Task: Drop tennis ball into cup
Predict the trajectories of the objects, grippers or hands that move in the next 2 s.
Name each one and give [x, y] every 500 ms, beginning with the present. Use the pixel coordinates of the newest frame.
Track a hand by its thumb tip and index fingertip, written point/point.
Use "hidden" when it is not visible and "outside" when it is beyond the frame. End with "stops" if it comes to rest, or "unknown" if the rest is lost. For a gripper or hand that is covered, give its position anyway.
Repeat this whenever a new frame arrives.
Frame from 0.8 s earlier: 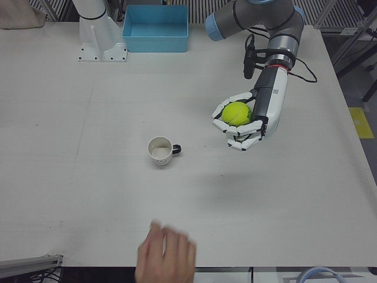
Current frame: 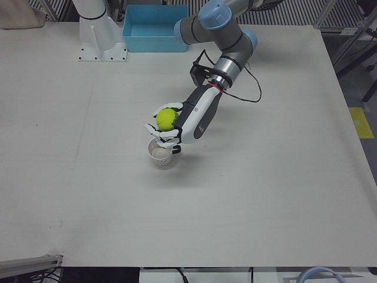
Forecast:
yellow-green tennis ball: [167, 120] [158, 121] [150, 123] [156, 137] [161, 149]
five-fingered robot hand: [154, 116]/[145, 124] [145, 116]/[136, 134] [137, 117]/[127, 144] [137, 118]/[129, 152] [137, 119]/[130, 158]

